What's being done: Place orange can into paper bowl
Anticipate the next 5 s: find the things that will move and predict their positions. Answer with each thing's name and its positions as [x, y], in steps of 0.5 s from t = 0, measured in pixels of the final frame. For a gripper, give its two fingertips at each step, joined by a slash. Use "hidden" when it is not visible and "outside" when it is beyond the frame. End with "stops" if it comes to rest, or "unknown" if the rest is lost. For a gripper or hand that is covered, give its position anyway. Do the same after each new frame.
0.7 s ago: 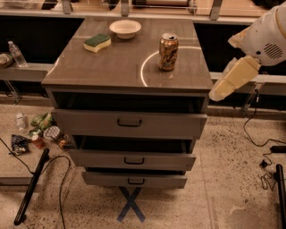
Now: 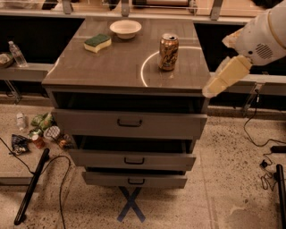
orange can: [168, 52] [168, 52] [168, 52] [168, 52] [168, 52] [168, 52] [168, 52] [163, 47] [153, 39] [140, 32] [131, 29]
robot gripper: [206, 93]/[225, 41] [196, 87]/[218, 42] [185, 82]/[211, 43] [176, 77]/[203, 43] [167, 71]/[195, 43] [160, 66]/[188, 43] [157, 59]/[177, 43] [152, 52]/[167, 40] [143, 43]/[156, 33] [130, 35]/[142, 26] [122, 32]/[134, 23]

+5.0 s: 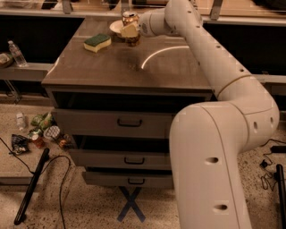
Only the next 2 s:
orange can: [131, 29] [133, 31] [134, 32] [135, 32] [136, 33]
robot gripper: [122, 32]/[134, 23] [123, 33]/[134, 23] [123, 31]/[136, 22] [126, 28]/[142, 19] [135, 24]/[159, 15]

